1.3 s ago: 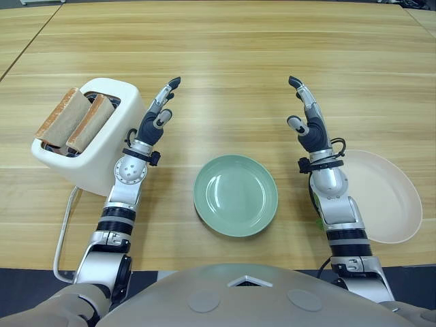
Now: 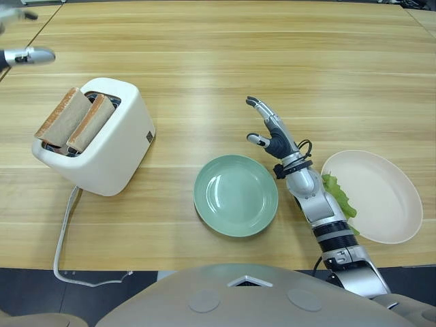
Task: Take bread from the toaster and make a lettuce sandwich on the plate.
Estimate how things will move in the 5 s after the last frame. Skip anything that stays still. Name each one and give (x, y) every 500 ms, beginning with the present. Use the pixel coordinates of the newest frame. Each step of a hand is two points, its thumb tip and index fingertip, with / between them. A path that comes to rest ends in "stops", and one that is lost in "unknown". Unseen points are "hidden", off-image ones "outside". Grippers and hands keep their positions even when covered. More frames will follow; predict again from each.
slice of bread: (68, 123) (73, 84) (77, 46) (82, 8) (216, 140) (234, 191) (233, 190) (231, 188) (229, 186) stops
green lettuce leaf: (337, 204) (338, 203) (338, 203) (339, 202) (340, 202) (340, 202) (340, 202) (350, 205) (361, 209) (369, 212) (371, 212)
green plate: (236, 196) (236, 196) (236, 196) (236, 196) (236, 196) (235, 196) (230, 189) stops
pale pink plate: (371, 196) (372, 196) (372, 196) (373, 196) (372, 196) (372, 196) (372, 196) (373, 192) (374, 189) (375, 187) (374, 185)
left robot hand: (54, 56)/(37, 16) outside outside outside (211, 119)/(211, 108) (232, 170)/(231, 161) (237, 174)/(240, 163) (234, 164)/(241, 152) (232, 154)/(242, 141) (230, 146)/(243, 132) (230, 147)/(243, 133)
right robot hand: (249, 137)/(247, 100) (253, 132)/(253, 97) (258, 126)/(258, 94) (263, 121)/(264, 91) (362, 63)/(364, 9) (336, 159)/(341, 127) (337, 185)/(337, 168) (348, 175)/(346, 161) (359, 165)/(356, 155) (365, 163)/(363, 152) (356, 188)/(361, 166)

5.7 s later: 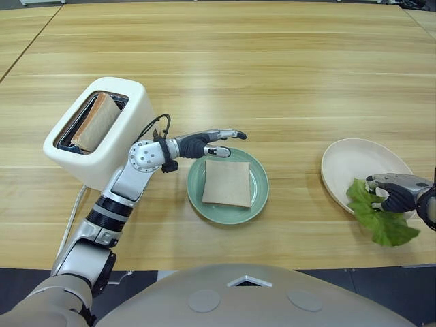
slice of bread: (98, 125) (98, 125) (98, 125) (98, 125) (98, 125) (99, 124) (102, 111) (110, 78) (117, 45) (183, 111) (213, 159)
green lettuce leaf: (379, 214) (331, 202) (283, 191) (234, 179) (230, 185) stops
left robot hand: (230, 153)/(245, 137) (195, 102)/(212, 91) (161, 51)/(179, 46) (126, 0)/(146, 0) (132, 1)/(150, 4) (130, 34)/(132, 18) (121, 69)/(107, 29) (112, 44)/(105, 17) (103, 19)/(103, 6) (175, 93)/(174, 80) (213, 144)/(212, 132)
right robot hand: (373, 205)/(371, 190) (325, 197)/(320, 185) (276, 188)/(269, 180) (228, 180)/(218, 174) (224, 190)/(213, 182) (225, 190)/(208, 168) (236, 176)/(212, 138) (243, 166)/(223, 128) (250, 155)/(234, 118) (261, 143)/(248, 106) (265, 136)/(253, 99)

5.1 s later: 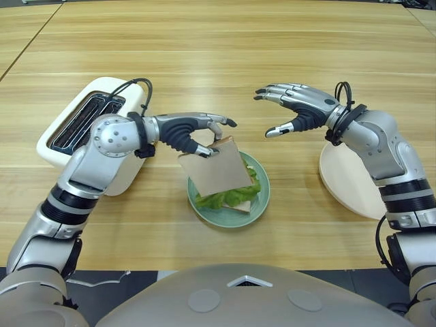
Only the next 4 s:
slice of bread: (228, 187) (223, 193) (220, 200) (220, 207) (220, 208) (222, 206) (226, 204) (222, 198) (224, 163)
slice of bread: (216, 167) (221, 190) (222, 194) (222, 198) (222, 198) (224, 196) (229, 193) (225, 187) (226, 154)
green lettuce leaf: (230, 185) (223, 191) (220, 198) (220, 203) (220, 204) (222, 203) (225, 201) (222, 194) (225, 161)
green plate: (228, 188) (224, 193) (221, 200) (222, 206) (223, 206) (225, 205) (228, 203) (224, 198) (227, 165)
left robot hand: (218, 151)/(217, 140) (230, 173)/(234, 161) (232, 174)/(239, 165) (233, 178)/(241, 170) (250, 164)/(257, 148) (227, 181)/(233, 169) (174, 231)/(177, 230) (174, 237)/(178, 236) (190, 198)/(194, 196)
right robot hand: (266, 135)/(254, 98) (276, 127)/(261, 87) (299, 175)/(251, 124) (282, 252)/(217, 204) (251, 247)/(211, 213) (260, 249)/(231, 226) (278, 254)/(266, 249) (268, 261)/(261, 259) (252, 218)/(247, 215)

